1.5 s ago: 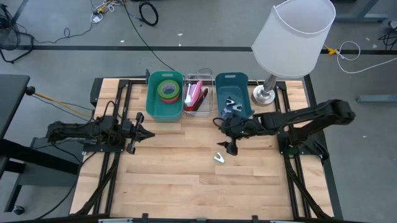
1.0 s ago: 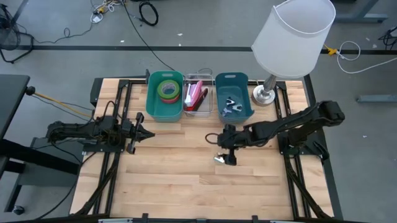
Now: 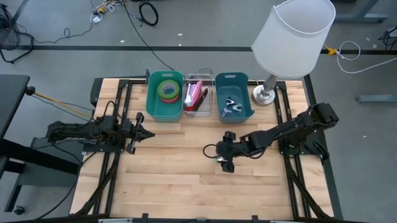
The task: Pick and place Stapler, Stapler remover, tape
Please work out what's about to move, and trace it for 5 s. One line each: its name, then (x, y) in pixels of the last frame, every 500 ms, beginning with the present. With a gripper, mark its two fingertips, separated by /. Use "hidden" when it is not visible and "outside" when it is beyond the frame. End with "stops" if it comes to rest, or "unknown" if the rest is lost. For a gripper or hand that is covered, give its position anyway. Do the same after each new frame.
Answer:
robot's right gripper: (217, 162)/(219, 146) (213, 165)/(213, 149) (213, 165)/(212, 148) (213, 160)/(212, 143) (225, 151)/(222, 132) (226, 150)/(223, 130) (226, 150)/(223, 130) (227, 150)/(224, 131) (221, 149)/(221, 131) (219, 159)/(220, 142) (217, 158)/(219, 142)

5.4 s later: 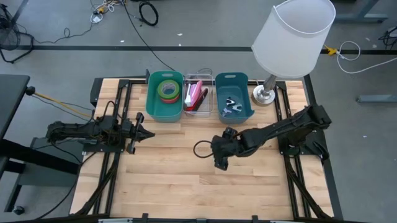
robot's right gripper: (214, 156)/(220, 141) (214, 159)/(219, 145) (214, 163)/(219, 149) (214, 165)/(220, 152) (215, 164)/(220, 153) (216, 163)/(219, 154) (216, 161)/(218, 155) (216, 160)/(218, 155) (213, 146)/(215, 141) (217, 113)/(220, 109) (223, 97)/(227, 93)

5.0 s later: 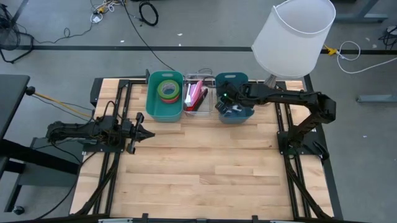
robot's right gripper: (223, 97)/(227, 93) (221, 90)/(225, 86) (223, 91)/(226, 87) (224, 93)/(227, 89) (221, 96)/(228, 88) (220, 97)/(229, 87) (216, 103)/(223, 93) (217, 98)/(225, 87) (213, 107)/(216, 98) (210, 110)/(211, 107) (210, 115)/(210, 115)

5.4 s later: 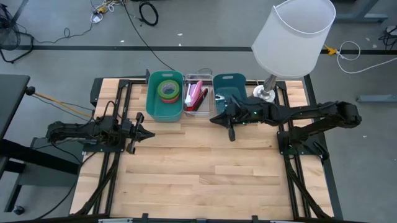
robot's right gripper: (210, 120)/(210, 120) (223, 125)/(223, 125) (232, 130)/(232, 130) (239, 136)/(239, 136) (242, 137)/(242, 137) (245, 136)/(245, 136) (246, 135)/(246, 135) (249, 135)/(249, 135) stops

